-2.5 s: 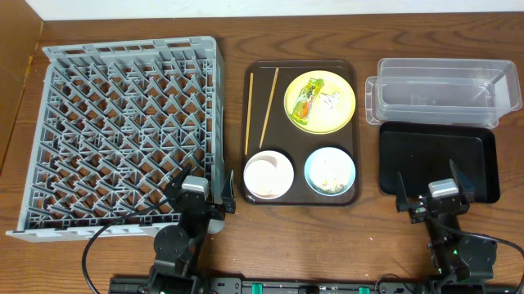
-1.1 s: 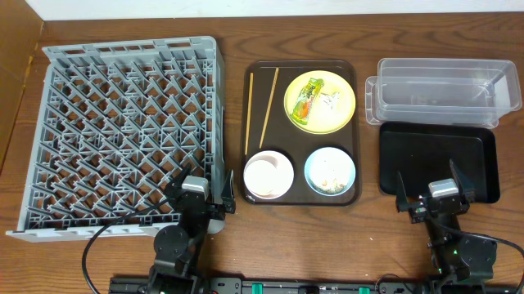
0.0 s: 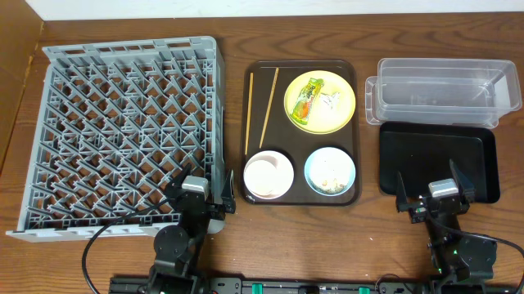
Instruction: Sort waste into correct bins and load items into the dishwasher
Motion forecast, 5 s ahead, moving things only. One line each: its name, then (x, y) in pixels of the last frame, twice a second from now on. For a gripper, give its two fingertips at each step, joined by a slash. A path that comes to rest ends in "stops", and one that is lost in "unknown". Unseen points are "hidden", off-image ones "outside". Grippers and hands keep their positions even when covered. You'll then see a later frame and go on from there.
left gripper: (188, 166)/(231, 171) (188, 166)/(231, 171) (188, 166)/(231, 171) (188, 166)/(231, 171) (188, 166)/(231, 171) (188, 166)/(231, 171) (188, 166)/(231, 171) (188, 166)/(231, 171) (188, 166)/(231, 171) (193, 166)/(236, 172) (188, 151)/(233, 158)
right gripper: (400, 172)/(451, 160) (400, 172)/(451, 160) (400, 172)/(451, 160) (400, 172)/(451, 160) (400, 172)/(451, 160) (400, 172)/(451, 160) (399, 173)/(450, 160) (398, 173)/(448, 159) (396, 173)/(447, 159) (382, 181)/(428, 160) (390, 170)/(426, 137)

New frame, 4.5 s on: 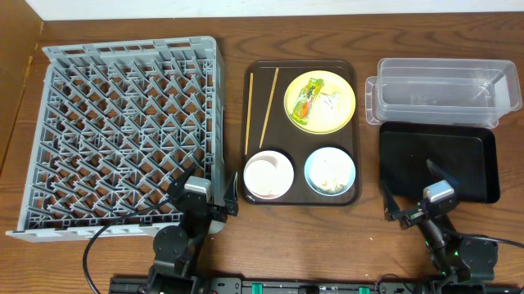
crumpled white paper: (330, 100) (330, 100) (330, 100) hidden hidden hidden (424, 97) (427, 100) (431, 102) hidden (431, 103)
green and orange snack wrapper: (307, 100) (307, 100) (307, 100) (307, 100) (307, 100) (307, 100) (308, 101) (309, 101) (310, 101) (345, 75) (405, 86)
left gripper: (193, 166)/(236, 172) (188, 151)/(233, 158) (205, 132)/(244, 140) stops
right gripper: (382, 181)/(428, 160) (390, 170)/(426, 137) (357, 119)/(359, 109) (318, 111)/(316, 95) (331, 103)/(331, 93) (367, 94)/(366, 84) (396, 94)/(394, 80) (357, 99)/(356, 88) (319, 105)/(317, 96) (344, 83)/(344, 74) (404, 89)/(399, 76)

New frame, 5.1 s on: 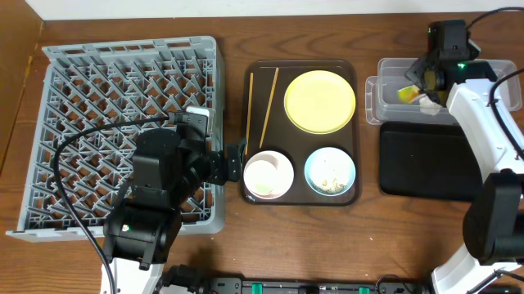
light blue bowl: (330, 171) (332, 167) (335, 163) (343, 153) (370, 139) (402, 137) (418, 136) (428, 135) (419, 130) (409, 125) (350, 142)
rice and food scraps: (331, 176) (333, 173) (336, 169) (344, 159) (373, 146) (408, 149) (422, 160) (432, 169) (432, 166) stops
right gripper: (418, 91)/(411, 78) (377, 120)/(375, 110) (336, 149)/(339, 142) (318, 157)/(324, 153) (348, 137)/(355, 134) (388, 127)/(395, 125) (410, 128)/(415, 130) (425, 129)/(430, 133) (416, 122)/(421, 127) (407, 116)/(413, 121) (339, 150)/(345, 148)

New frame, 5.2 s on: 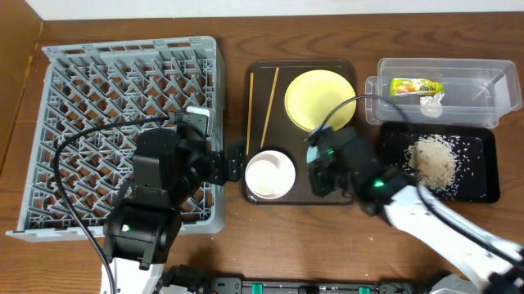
white cup: (264, 176) (264, 176) (264, 176) (273, 177) (273, 172) (273, 166) (273, 163) (200, 152) hidden hidden (107, 206)
left gripper: (205, 132)/(244, 140) (205, 132)/(244, 140) (206, 140)/(246, 150) (196, 143)/(231, 151) (223, 151)/(244, 157) (250, 159)/(257, 162) (273, 166)/(269, 167) (194, 148)/(208, 162) (115, 140)/(144, 167) (106, 165)/(117, 193) (105, 167)/(109, 194)
right gripper: (312, 163)/(318, 159) (308, 163)/(316, 158) (287, 178)/(280, 163) (282, 181)/(278, 171) (285, 173)/(278, 159) (287, 164)/(278, 146) (295, 163)/(273, 131) (301, 170)/(284, 149) (301, 180)/(287, 164) (306, 183)/(292, 168) (309, 183)/(295, 167)

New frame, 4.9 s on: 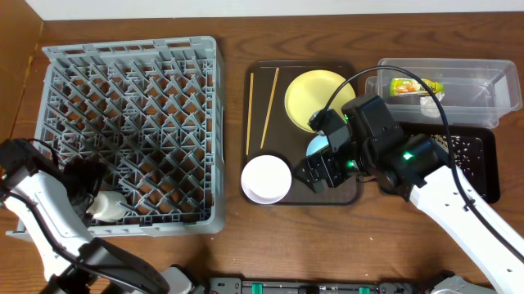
left gripper: (100, 185)/(95, 214) (143, 134)/(170, 154) (186, 139)/(219, 155) (185, 140)/(218, 158) (185, 140)/(218, 158) (185, 140)/(218, 158) (185, 140)/(218, 158) (185, 140)/(218, 158) (185, 140)/(218, 158) (188, 138)/(222, 154) (242, 120)/(268, 130)
right gripper: (309, 186)/(296, 171) (295, 152)/(284, 136) (273, 126)/(267, 109) (270, 137)/(265, 121) (340, 149)/(333, 130) (377, 162)/(394, 146) (401, 175)/(449, 163) (404, 171)/(454, 165) stops

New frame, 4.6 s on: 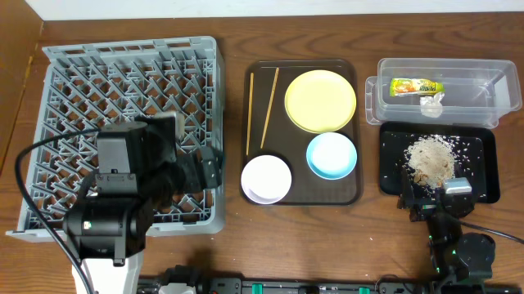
wooden chopstick: (269, 108) (269, 108) (269, 108) (272, 108) (267, 113) (233, 110) (212, 130) hidden (204, 136) stops
wooden chopstick: (249, 114) (249, 114) (249, 114) (249, 114) (249, 114) (249, 114) (249, 114) (249, 114) (249, 114) (257, 114) (261, 115)
left gripper: (188, 137)/(223, 154) (255, 116)/(279, 124) (261, 113)/(280, 119) (267, 113)/(275, 116) (264, 114)/(270, 116) (229, 117)/(236, 118) (208, 123)/(217, 124) (225, 116)/(240, 118) (244, 112)/(261, 115) (254, 115)/(261, 116) (258, 116)/(264, 118)

